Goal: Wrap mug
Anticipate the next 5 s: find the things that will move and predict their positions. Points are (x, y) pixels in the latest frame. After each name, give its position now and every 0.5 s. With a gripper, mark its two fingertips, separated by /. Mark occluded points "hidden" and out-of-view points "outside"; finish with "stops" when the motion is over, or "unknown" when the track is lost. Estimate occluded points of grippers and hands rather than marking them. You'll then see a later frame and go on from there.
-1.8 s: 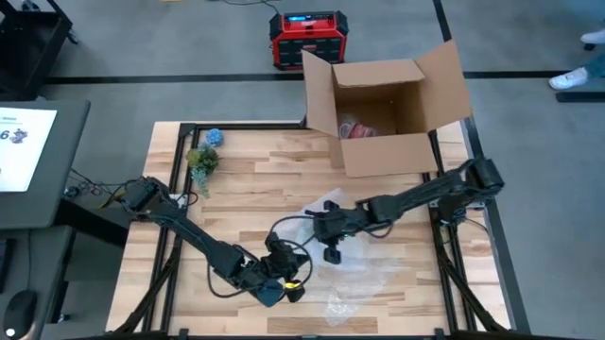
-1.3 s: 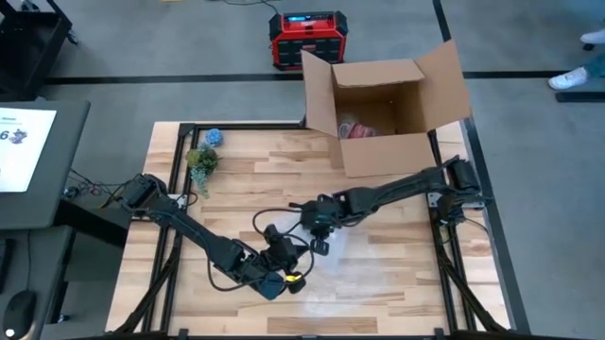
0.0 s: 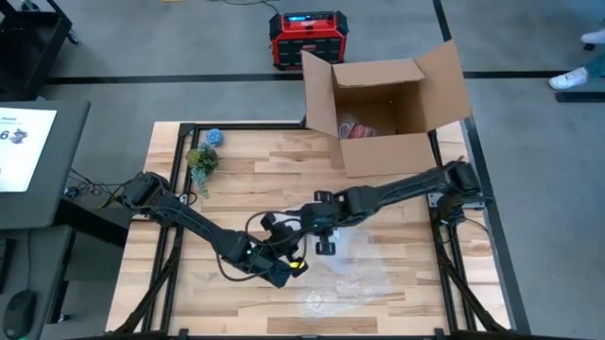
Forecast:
left gripper: (299, 232)/(301, 235) (299, 246)/(301, 249) (300, 247)/(301, 251) (298, 249)/(299, 252) (299, 248)/(300, 251) (299, 248)/(300, 251) (298, 249)/(299, 252) (296, 253)/(296, 256) (299, 252)/(301, 258) (311, 247)/(315, 256) (317, 254)/(319, 259)
right gripper: (314, 228)/(314, 224) (317, 223)/(317, 219) (311, 218)/(311, 214) (316, 222)/(316, 218) (318, 219)/(318, 216) (317, 218)/(317, 215) (316, 226)/(316, 223) (334, 249)/(334, 246) (357, 276)/(358, 270) (353, 283)/(353, 273) (346, 284)/(346, 273)

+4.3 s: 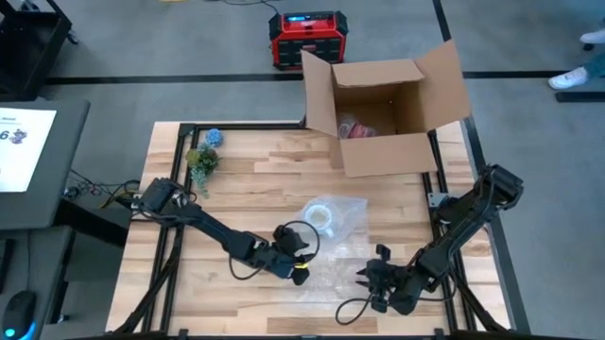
left gripper: (309, 244)/(313, 255) (315, 251)/(317, 258) (320, 257)/(321, 261) (322, 257)/(322, 260) (323, 256)/(323, 260) (323, 256)/(323, 260) (323, 256)/(324, 260) (323, 255)/(325, 262) (322, 256)/(325, 265) (315, 257)/(316, 267) (307, 234)/(308, 244)
right gripper: (355, 282)/(356, 273) (349, 283)/(349, 273) (343, 286)/(342, 273) (342, 291)/(337, 275) (343, 283)/(337, 271) (342, 277)/(337, 265) (342, 275)/(337, 263) (336, 272)/(334, 261) (334, 270)/(334, 259) (346, 277)/(351, 259) (367, 290)/(367, 267)

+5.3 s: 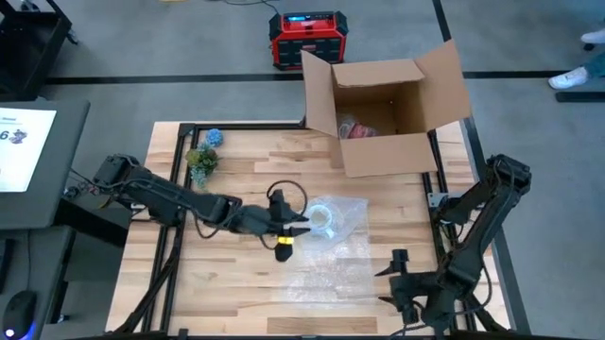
white mug: (319, 218) (319, 218) hidden hidden hidden hidden (320, 218) (321, 218) (322, 219) (323, 219) (334, 236)
left gripper: (310, 219)/(311, 230) (316, 203)/(319, 211) (323, 208)/(325, 215) (326, 211)/(328, 217) (329, 211)/(331, 215) (326, 208)/(328, 213) (298, 276)/(301, 289) (304, 262)/(306, 273) (310, 247)/(312, 257) (317, 232)/(318, 240) (321, 245)/(322, 251)
right gripper: (378, 297)/(374, 276) (378, 289)/(377, 266) (377, 290)/(376, 268) (376, 290)/(375, 268) (376, 290)/(375, 268) (372, 297)/(371, 276) (364, 300)/(363, 284) (363, 285)/(363, 273) (362, 269)/(362, 261) (361, 252)/(362, 248) (360, 236)/(361, 232)

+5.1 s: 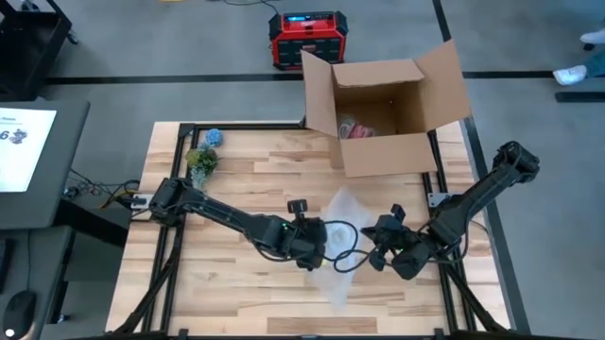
white mug: (337, 240) (330, 229) (326, 232) (323, 236) (320, 235) stops
bubble wrap sheet: (338, 246) (331, 241) (331, 239) (330, 238) (330, 237) (329, 236) (330, 236) (325, 238) (324, 238) stops
left gripper: (322, 247)/(323, 253) (316, 236)/(317, 242) (313, 238)/(314, 244) (311, 241)/(312, 246) (306, 243)/(308, 248) (303, 241)/(304, 246) (303, 238)/(304, 241) (303, 240)/(304, 244) (299, 245)/(300, 248) (295, 248)/(296, 251) (294, 249)/(295, 252)
right gripper: (360, 232)/(361, 229) (347, 224)/(348, 220) (334, 220)/(335, 217) (322, 221)/(323, 217) (313, 223)/(315, 218) (309, 235)/(311, 222) (326, 233)/(328, 221) (315, 236)/(317, 222) stops

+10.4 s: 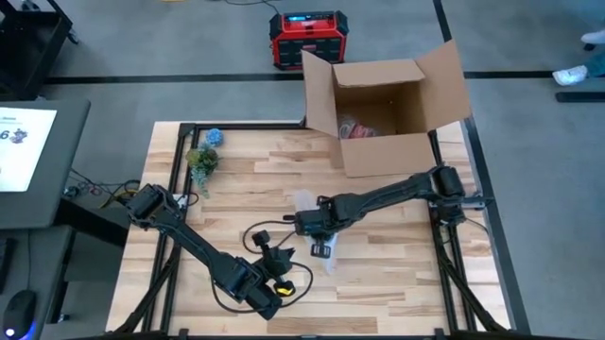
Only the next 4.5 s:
white mug: (319, 230) (319, 230) (320, 230) (317, 231) (316, 230) (328, 227) (336, 238) (335, 237) (333, 240) (328, 247)
bubble wrap sheet: (317, 230) (317, 230) (317, 230) (314, 230) (312, 228) (327, 227) (336, 238) (334, 239) (333, 241) (328, 249)
left gripper: (294, 248)/(295, 251) (293, 248)/(294, 251) (293, 248)/(294, 251) (293, 248)/(294, 251) (292, 248)/(293, 251) (294, 249)/(295, 252) (297, 251)/(298, 253) (304, 254)/(306, 258) (321, 258)/(326, 265) (320, 241)/(323, 248)
right gripper: (315, 234)/(316, 229) (316, 237)/(315, 231) (322, 249)/(320, 242) (326, 255)/(322, 247) (319, 247)/(315, 241) (324, 246)/(322, 239) (327, 256)/(327, 249) (332, 253)/(333, 246) (342, 234)/(346, 225) (338, 246)/(341, 233)

